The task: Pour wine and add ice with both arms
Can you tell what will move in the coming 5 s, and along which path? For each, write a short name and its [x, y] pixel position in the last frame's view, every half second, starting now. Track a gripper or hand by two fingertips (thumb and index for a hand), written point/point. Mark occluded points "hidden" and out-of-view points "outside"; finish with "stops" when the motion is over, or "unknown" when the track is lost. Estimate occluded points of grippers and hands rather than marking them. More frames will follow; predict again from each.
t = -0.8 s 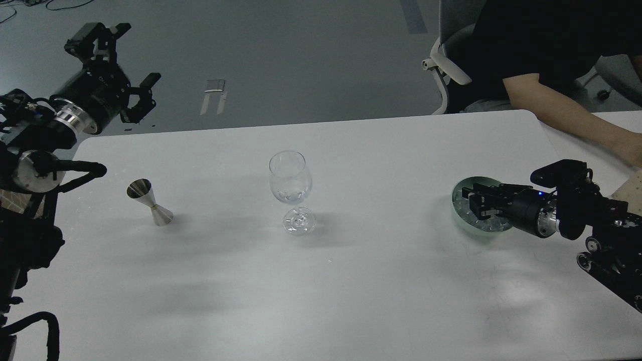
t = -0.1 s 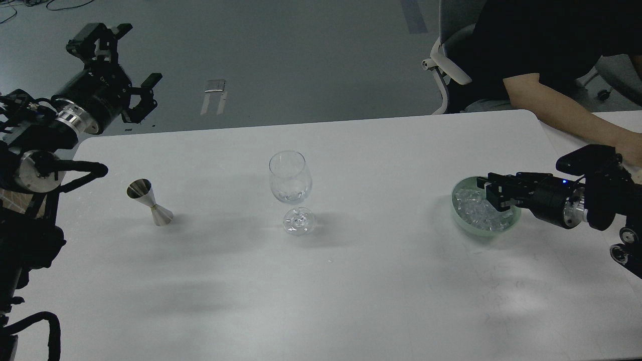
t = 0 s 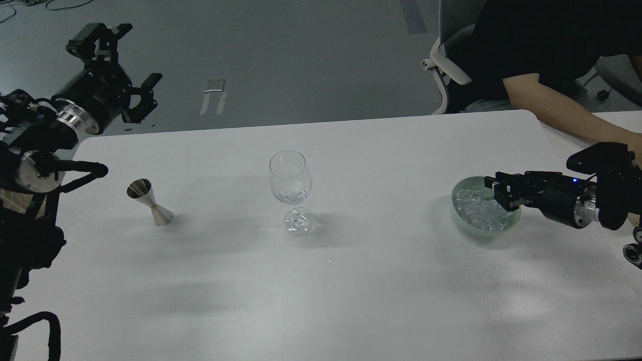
clear ice cube: [485, 210] [485, 210] [485, 210] [485, 210] [485, 210] [481, 211] [480, 211] [479, 202] [477, 149] [398, 122] [318, 128]
hand on the right: outside outside outside outside outside outside outside outside outside [588, 90]/[597, 101] [574, 88]/[581, 101]
robot's left gripper: [128, 26]/[156, 71] [132, 27]/[160, 72] [139, 26]/[168, 71] [142, 26]/[170, 71] [141, 26]/[170, 71] [140, 25]/[169, 70] [139, 25]/[168, 70] [139, 25]/[168, 70] [139, 24]/[168, 70] [142, 26]/[170, 71] [142, 21]/[170, 66]
robot's right gripper: [486, 185]/[496, 181] [494, 202]/[506, 197] [494, 205]/[510, 199] [487, 213]/[503, 207] [479, 217]/[497, 210] [474, 222]/[492, 215] [477, 219]/[485, 216] [475, 209]/[481, 207] [482, 155]/[488, 152] [401, 108]/[407, 104] [302, 134]/[308, 128]

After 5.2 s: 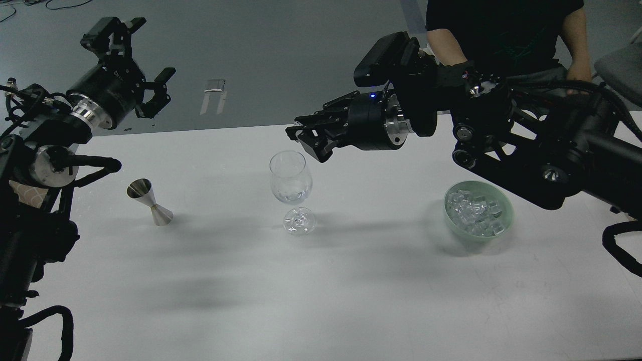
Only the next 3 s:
clear ice cube: [294, 134] [288, 153] [294, 189] stops
hand on the left: [478, 85]/[473, 93] [473, 88]/[467, 97] [451, 93]/[446, 101] [441, 97]/[438, 104] [438, 102]/[435, 108] [437, 100]/[436, 107] [440, 97]/[438, 103]
hand on the right: [567, 87]/[573, 100] [561, 92]/[567, 104] [551, 99]/[555, 110] [547, 100]/[551, 111] [544, 106]/[551, 113] [549, 102]/[553, 111] [551, 100]/[555, 109]
robot's left gripper: [142, 20]/[170, 66] [142, 20]/[170, 66] [141, 20]/[170, 66] [139, 20]/[168, 66] [132, 29]/[161, 73] [133, 17]/[171, 56] [146, 28]/[192, 58]
robot's right gripper: [289, 138]/[295, 131] [286, 156]/[292, 149] [273, 165]/[286, 149] [271, 117]/[298, 92] outside outside outside

